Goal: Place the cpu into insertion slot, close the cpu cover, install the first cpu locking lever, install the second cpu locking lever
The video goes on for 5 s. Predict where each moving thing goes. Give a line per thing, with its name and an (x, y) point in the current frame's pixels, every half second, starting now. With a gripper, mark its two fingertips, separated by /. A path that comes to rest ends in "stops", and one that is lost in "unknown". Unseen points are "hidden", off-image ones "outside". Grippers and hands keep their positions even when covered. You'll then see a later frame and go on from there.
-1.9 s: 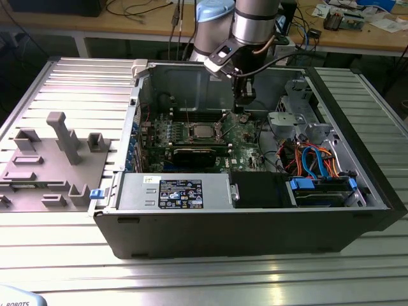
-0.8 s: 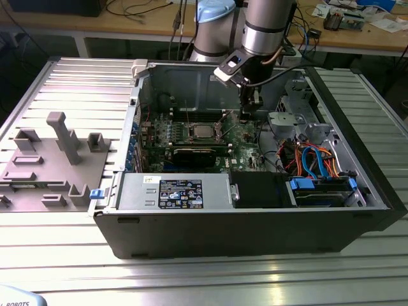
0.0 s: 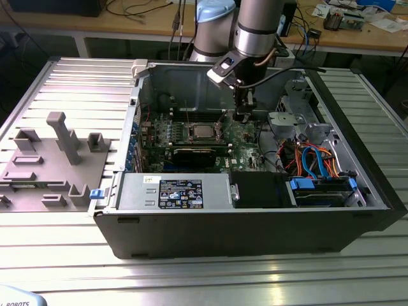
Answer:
metal CPU socket cover: (220, 124) (216, 126) (213, 128) (209, 130) (206, 132) stops
metal CPU locking lever: (227, 129) (223, 130) (218, 130) (214, 130) (210, 130) (207, 132) (205, 134) stops
gripper: (238, 119)/(238, 119) (231, 119)/(231, 119) (224, 119)/(224, 119) (214, 120)/(214, 120) (206, 123)/(206, 123) (202, 126)/(202, 126) (200, 130)/(200, 130) (199, 132)/(199, 132) (199, 133)/(199, 132) (202, 131)/(202, 131) (205, 129)/(205, 129)

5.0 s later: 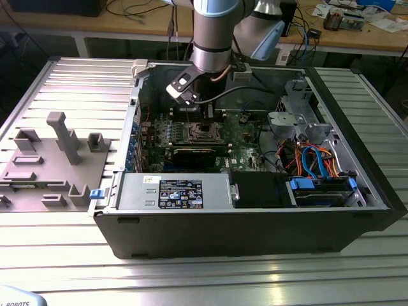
gripper: (205, 129)/(205, 129) (206, 126)/(206, 126) (206, 123)/(206, 123) (207, 120)/(207, 120) stops

